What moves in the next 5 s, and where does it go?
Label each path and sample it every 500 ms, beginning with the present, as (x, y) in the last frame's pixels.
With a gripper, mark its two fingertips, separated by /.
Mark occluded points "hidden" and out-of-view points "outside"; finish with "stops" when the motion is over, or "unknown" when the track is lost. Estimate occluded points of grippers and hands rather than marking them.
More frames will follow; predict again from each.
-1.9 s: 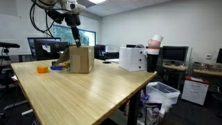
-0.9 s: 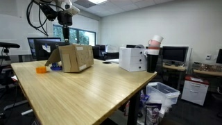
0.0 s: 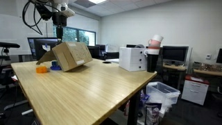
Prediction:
cardboard box: (70, 56) (73, 57) (75, 59) (78, 59) (81, 59) (85, 59) (87, 59) (89, 58) (91, 58) (93, 58) (95, 58)
large blue block: hidden (62, 66) (62, 67) (62, 67) (64, 66) (65, 66) (65, 67) (65, 67) (65, 67) (66, 66) (67, 66)
gripper: (60, 46)/(60, 46) (58, 51)/(58, 51) (59, 57)/(59, 57) (64, 57)/(64, 57) (71, 55)/(71, 55) (76, 54)/(76, 54) (80, 53)/(80, 53) (82, 50)/(83, 50) (88, 46)/(88, 46) (91, 45)/(91, 45) (94, 44)/(94, 44)

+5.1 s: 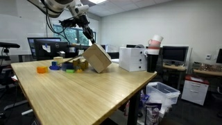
cardboard box: (96, 58) (96, 58) (95, 58) (92, 58) (88, 59) stops
gripper: (94, 44)/(94, 44) (95, 44)/(95, 44) (95, 43)/(95, 43) (94, 43)/(94, 43) (87, 39)/(87, 39) (73, 35)/(74, 34) (69, 39)/(72, 39) (66, 45)/(71, 44) (66, 48)/(70, 45) (66, 50)/(70, 46) (65, 53)/(69, 47)

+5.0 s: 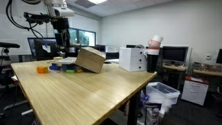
gripper: (65, 53)/(69, 47) (64, 54)/(69, 49) (62, 60)/(68, 54) (62, 65)/(68, 58) (60, 66)/(68, 59) (62, 66)/(70, 58) (61, 67)/(70, 59) (61, 67)/(69, 60) (58, 69)/(67, 62) (59, 67)/(65, 63) (61, 64)/(62, 63)

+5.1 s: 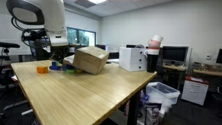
cardboard box: (88, 60) (87, 59) (84, 57) (82, 54) (80, 49) (82, 47) (81, 47) (79, 47) (77, 44) (78, 44) (86, 50)
large blue block: (68, 66) (68, 66) (68, 66) (68, 66) (68, 66) (68, 66) (68, 66) (67, 66) (65, 67) (62, 67) (62, 67)
gripper: (61, 64)/(62, 63) (60, 61)/(60, 61) (58, 60)/(58, 60) (54, 55)/(54, 54) (55, 47)/(55, 47) (57, 41)/(58, 41) (60, 35)/(60, 34) (60, 30)/(60, 30) (59, 25)/(59, 24) (59, 22)/(59, 22) (65, 30)/(65, 30)

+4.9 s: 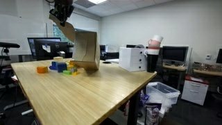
cardboard box: (83, 47) (92, 57) (88, 50) (84, 51) (81, 52) (83, 53) (90, 59) (93, 62) (94, 63) (95, 67) (95, 67)
gripper: (63, 27)/(63, 26) (70, 35)/(71, 34) (67, 28)/(67, 28) (63, 22)/(63, 22) (66, 22)/(67, 22) (71, 22)/(72, 22) (75, 25)/(82, 25) (70, 26)/(84, 25) (49, 38)/(66, 39) (38, 48)/(55, 50) (39, 50)/(51, 53)

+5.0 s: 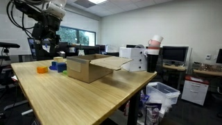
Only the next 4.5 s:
gripper: (39, 50)/(51, 53) (42, 50)/(49, 53) (48, 48)/(47, 51) (54, 44)/(48, 47) (54, 44)/(48, 47) (56, 45)/(50, 47) (62, 44)/(58, 45) (63, 46)/(58, 47) stops

